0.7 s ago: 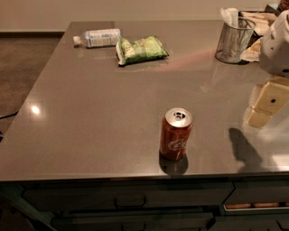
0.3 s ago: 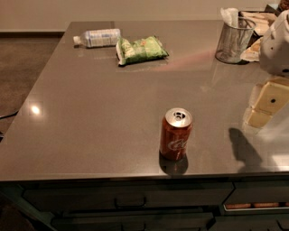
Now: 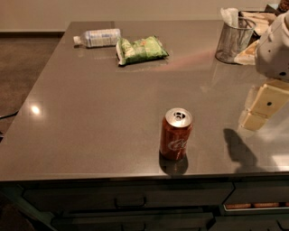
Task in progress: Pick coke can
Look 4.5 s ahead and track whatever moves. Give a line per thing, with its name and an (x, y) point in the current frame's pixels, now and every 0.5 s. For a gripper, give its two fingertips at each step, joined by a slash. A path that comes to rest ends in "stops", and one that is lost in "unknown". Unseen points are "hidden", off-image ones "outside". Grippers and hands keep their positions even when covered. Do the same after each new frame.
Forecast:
red coke can: (176, 134) (176, 134) (176, 134) (176, 134) (176, 134) (175, 134) (174, 133) (173, 129) (177, 106) (180, 87)
robot gripper: (235, 60)/(243, 133) (224, 72)/(234, 142) (210, 81)/(219, 151) (195, 89)/(203, 160) (184, 94)/(192, 164) (177, 99)/(182, 162) (174, 105)/(173, 151) (173, 105)/(168, 139) (177, 80)/(171, 115) (182, 60)/(173, 96)

